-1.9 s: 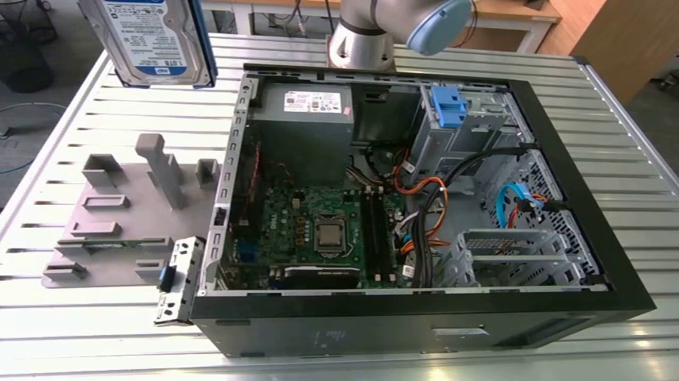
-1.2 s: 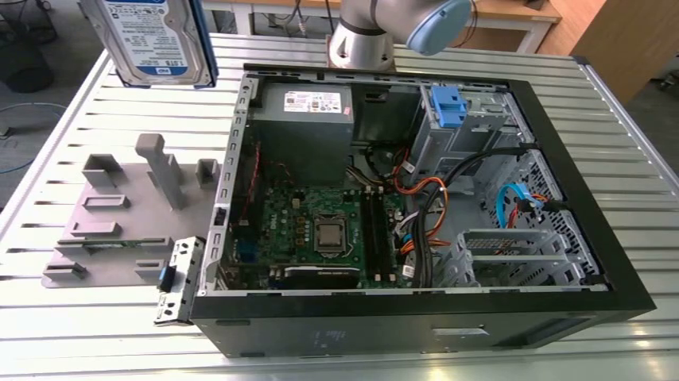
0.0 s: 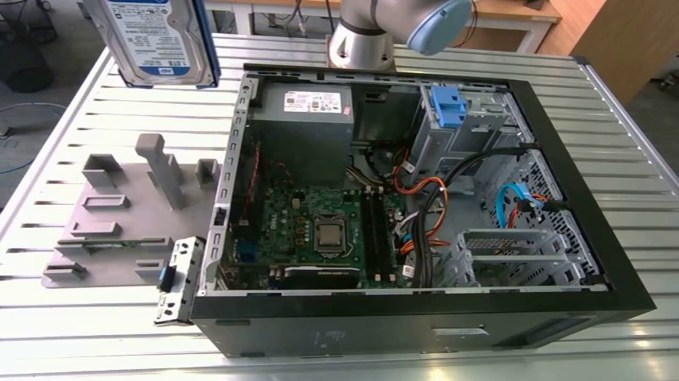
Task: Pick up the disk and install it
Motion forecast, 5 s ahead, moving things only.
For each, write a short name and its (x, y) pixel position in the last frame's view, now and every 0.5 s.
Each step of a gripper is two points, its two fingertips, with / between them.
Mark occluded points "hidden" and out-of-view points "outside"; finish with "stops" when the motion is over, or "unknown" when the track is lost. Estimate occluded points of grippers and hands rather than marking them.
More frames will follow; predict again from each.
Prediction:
hard disk in blue caddy: (150, 23) (152, 23) (154, 23) (156, 23) (159, 23) (162, 23) (165, 23) (169, 23) (173, 23) (178, 23) (184, 24)

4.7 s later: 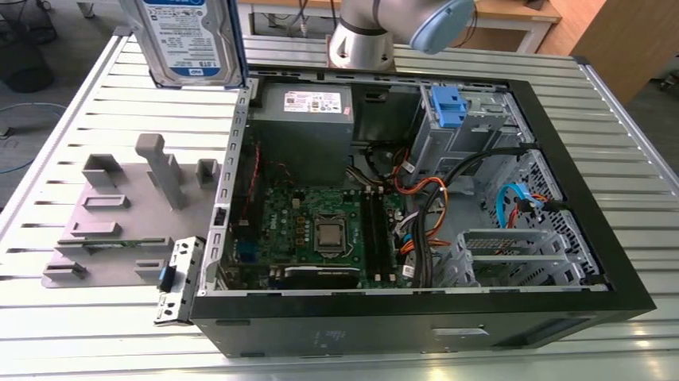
hard disk in blue caddy: (180, 23) (186, 24) (192, 24) (199, 24) (205, 24) (211, 24) (217, 24) (222, 24) (228, 24) (234, 24) (240, 24)

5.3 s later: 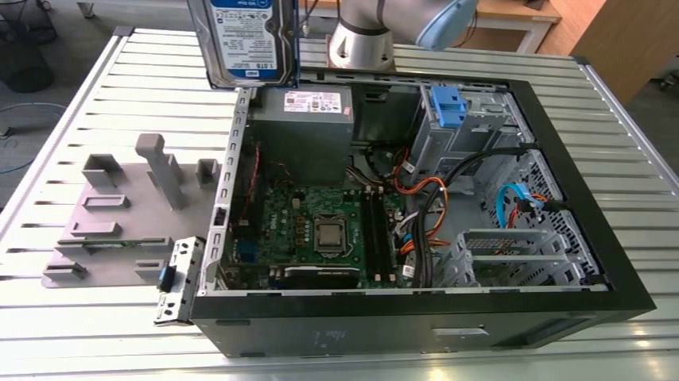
hard disk in blue caddy: (244, 24) (251, 24) (260, 24) (269, 24) (281, 25) (292, 25) (302, 26) (310, 26) (323, 27) (332, 28) (338, 28)

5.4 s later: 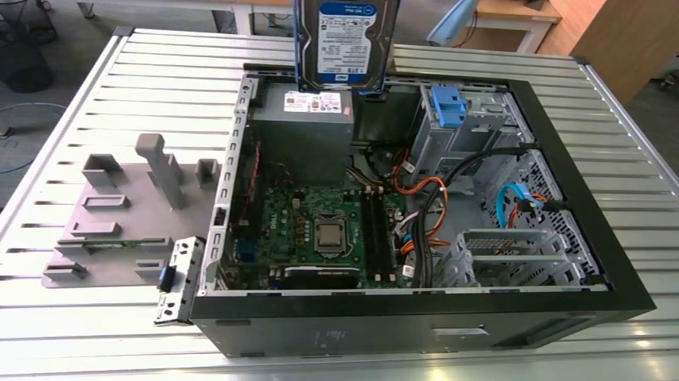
hard disk in blue caddy: (344, 28) (351, 28) (358, 28) (365, 29) (371, 29) (377, 29) (380, 29) stops
gripper: outside outside/(354, 0) outside/(362, 1) outside/(370, 1) outside/(377, 1) outside/(383, 2) outside/(387, 2) stops

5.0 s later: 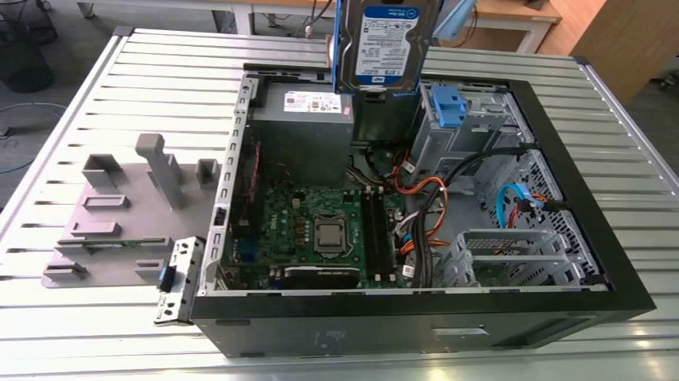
hard disk in blue caddy: (384, 29) (385, 32) (387, 36) (388, 40) (389, 44) (390, 48) (392, 52) (393, 57) (394, 61) (395, 66) (396, 71)
gripper: outside/(391, 2) outside/(392, 5) outside/(393, 9) outside/(394, 14) (391, 3)/(395, 17) (392, 7)/(396, 21) (393, 10)/(397, 25) (394, 14)/(399, 29) (396, 18)/(400, 33) (397, 22)/(401, 38) (398, 27)/(403, 44)

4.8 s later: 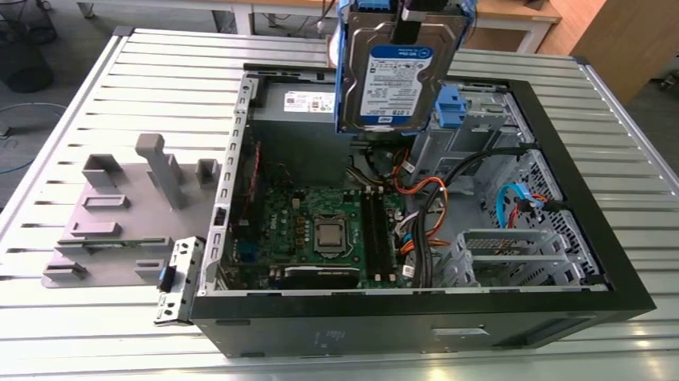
hard disk in blue caddy: (396, 69) (397, 75) (398, 81) (400, 87) (401, 93) (402, 100) (404, 107) (406, 114) (407, 121) (408, 129) (411, 135)
gripper: (398, 25)/(402, 41) (399, 30)/(403, 47) (400, 36)/(405, 53) (402, 41)/(407, 59) (404, 47)/(409, 66) (405, 53)/(410, 73) (407, 60)/(412, 80) (409, 67)/(415, 87) (411, 73)/(416, 94) (412, 80)/(418, 102) (414, 86)/(420, 109)

